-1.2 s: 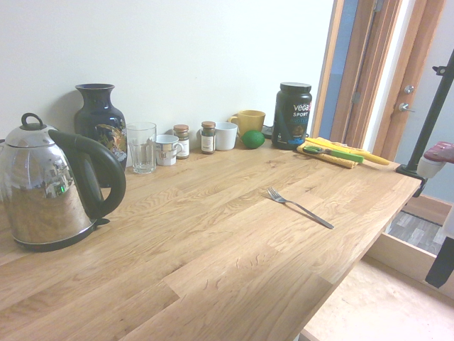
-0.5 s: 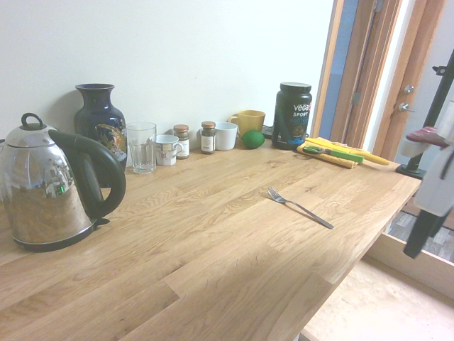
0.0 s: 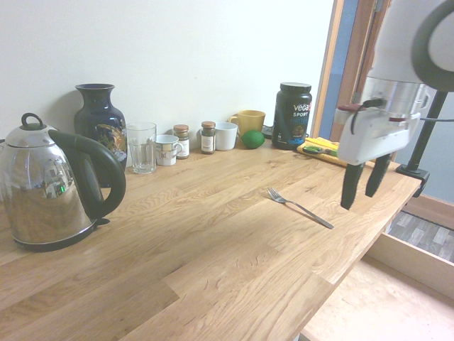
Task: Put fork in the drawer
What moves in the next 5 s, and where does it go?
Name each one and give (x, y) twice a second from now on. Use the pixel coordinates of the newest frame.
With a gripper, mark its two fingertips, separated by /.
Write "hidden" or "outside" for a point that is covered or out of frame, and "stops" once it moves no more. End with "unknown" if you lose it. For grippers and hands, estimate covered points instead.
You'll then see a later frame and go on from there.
metal fork: (298, 207) (298, 207) (298, 207) (298, 207) (298, 207) (298, 207) (297, 206) (294, 203) (291, 199) (289, 193) (293, 177)
robot gripper with black fingers: (345, 208)/(369, 196) (305, 199)/(329, 188) (285, 202)/(309, 191) (280, 208)/(304, 197) (280, 213)/(304, 201) (280, 214)/(303, 203) (284, 211)/(299, 205) (284, 206)/(294, 202) (283, 201)/(290, 199) (282, 194)/(287, 192) (287, 178)/(291, 176)

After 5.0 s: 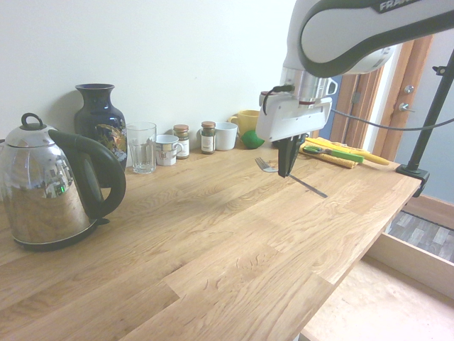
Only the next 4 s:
metal fork: (289, 176) (329, 189) (373, 210) (428, 248) (437, 278) (408, 305) (400, 329) (398, 339) (397, 340)
robot gripper with black fingers: (283, 177)/(287, 175) (320, 189)/(324, 187) (363, 210)/(368, 207) (422, 251)/(426, 247) (431, 281)/(435, 277) (401, 308)/(405, 303) (395, 332)/(399, 328) (394, 340)/(398, 339) (390, 340)/(401, 339)

